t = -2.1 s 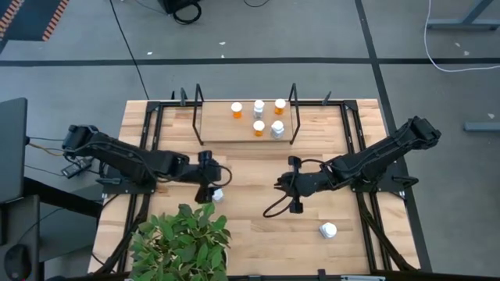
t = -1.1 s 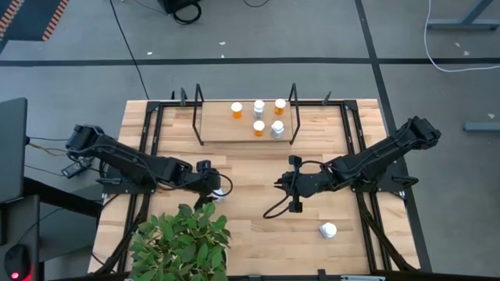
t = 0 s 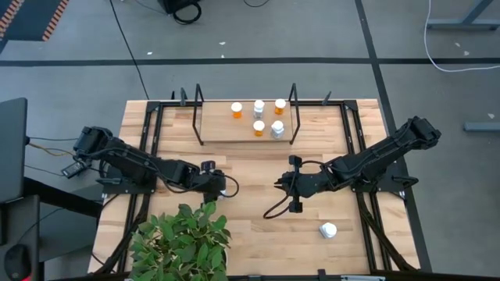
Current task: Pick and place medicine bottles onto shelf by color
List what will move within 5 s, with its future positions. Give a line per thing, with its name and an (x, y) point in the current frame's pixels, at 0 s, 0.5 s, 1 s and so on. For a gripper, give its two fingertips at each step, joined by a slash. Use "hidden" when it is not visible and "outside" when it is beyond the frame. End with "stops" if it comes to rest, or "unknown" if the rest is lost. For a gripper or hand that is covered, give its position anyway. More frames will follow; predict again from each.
white medicine bottle: (219, 194) (226, 172) (234, 149) (238, 135) hidden hidden hidden hidden hidden hidden hidden
robot's left gripper: (221, 184)/(222, 193) (227, 166)/(229, 174) (235, 142)/(240, 149) (236, 128)/(242, 135) (236, 120)/(242, 127) (235, 122)/(241, 128) (235, 122)/(242, 129) (233, 121)/(242, 131) (234, 121)/(243, 131) (234, 119)/(243, 129) (237, 118)/(245, 129)

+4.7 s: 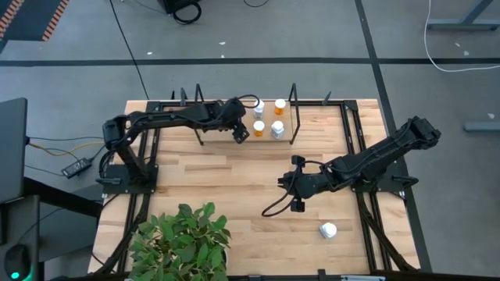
robot's left gripper: (235, 117)/(243, 127) (241, 121)/(248, 133) (251, 140)/(255, 154) (258, 158)/(262, 172) (251, 173)/(254, 188) (249, 180)/(251, 196) (248, 183)/(250, 198) (248, 183)/(250, 198) (248, 183)/(250, 199) (247, 187)/(248, 203) (244, 188)/(246, 203)
robot's right gripper: (279, 186)/(279, 183) (279, 186)/(279, 183) (280, 184)/(280, 182) (281, 188)/(281, 186) (304, 222)/(304, 217) (332, 235)/(334, 220) (331, 235)/(332, 219) (329, 237)/(330, 221) (329, 235)/(331, 222) (322, 230)/(323, 220) (287, 208)/(287, 199)

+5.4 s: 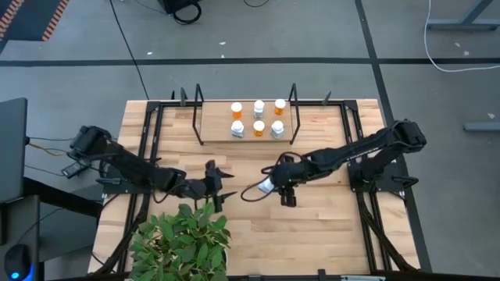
white medicine bottle: (266, 185) (243, 183) hidden hidden (234, 171) (234, 171) (234, 171) (234, 171) hidden hidden hidden
robot's left gripper: (234, 177)/(237, 192) (220, 168)/(224, 183) (211, 170)/(216, 185) (211, 174)/(216, 188) (212, 168)/(219, 182) (225, 160)/(233, 171) (234, 163)/(239, 176) (234, 158)/(243, 175) (234, 160)/(241, 174) (232, 163)/(239, 176) (233, 164)/(236, 173)
robot's right gripper: (275, 192)/(274, 182) (254, 189)/(252, 179) (238, 176)/(236, 167) (238, 173)/(237, 164) (243, 174)/(241, 162) (266, 169)/(265, 156) (281, 177)/(283, 165) (287, 184)/(289, 172) stops

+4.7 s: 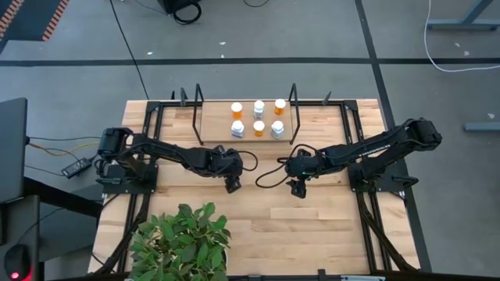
white medicine bottle: (237, 129) (237, 129) (237, 129) (236, 129) (235, 129) (233, 129) (230, 129) stops
wooden shelf with black frame: (246, 120) (246, 120) (246, 120) (245, 120) (244, 120) (242, 120) (239, 121) stops
robot's left gripper: (232, 164)/(238, 175) (229, 163)/(233, 172) (220, 145)/(224, 154) (214, 125)/(218, 134) (211, 119)/(218, 125) (208, 124)/(214, 131) (205, 122)/(208, 130) (201, 118)/(205, 126) (203, 112)/(208, 121) (203, 111)/(208, 121) (195, 123)/(201, 132)

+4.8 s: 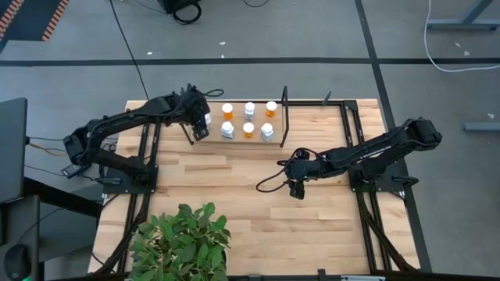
robot's left gripper: (200, 113)/(206, 124) (197, 143)/(202, 151) (197, 158)/(202, 165) (201, 170)/(206, 174) (203, 174)/(206, 178) (203, 174)/(206, 177) (204, 171)/(206, 173) (208, 162)/(208, 162) (203, 136)/(203, 137) (200, 143)/(200, 143) (202, 142)/(202, 142)
robot's right gripper: (284, 182)/(286, 170) (285, 184)/(287, 171) (277, 175)/(280, 163) (257, 164)/(258, 153) (232, 155)/(232, 146) (214, 143)/(214, 141) (209, 130)/(209, 129) (233, 150)/(233, 149) (255, 164)/(254, 163) (260, 163)/(259, 162) (257, 159)/(257, 158)

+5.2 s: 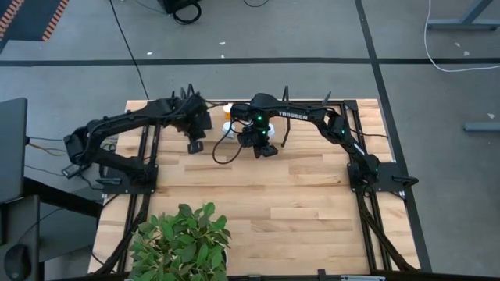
robot's left gripper: (205, 137)/(205, 137) (206, 136)/(206, 136) (204, 125)/(204, 125) (210, 126)/(210, 126) (208, 116)/(208, 116) (206, 119)/(206, 119) (212, 125)/(212, 125) (214, 130)/(214, 130) (212, 136)/(212, 136) (206, 161)/(206, 162) (206, 187)/(206, 187)
robot's right gripper: (257, 159)/(257, 158) (262, 160)/(261, 160) (262, 159)/(261, 159) (262, 159)/(261, 158) (262, 159)/(261, 158) (262, 159)/(261, 158) (261, 150)/(260, 149) (249, 141)/(249, 140) (247, 119)/(247, 118) (272, 131)/(272, 131) (287, 145)/(287, 145)

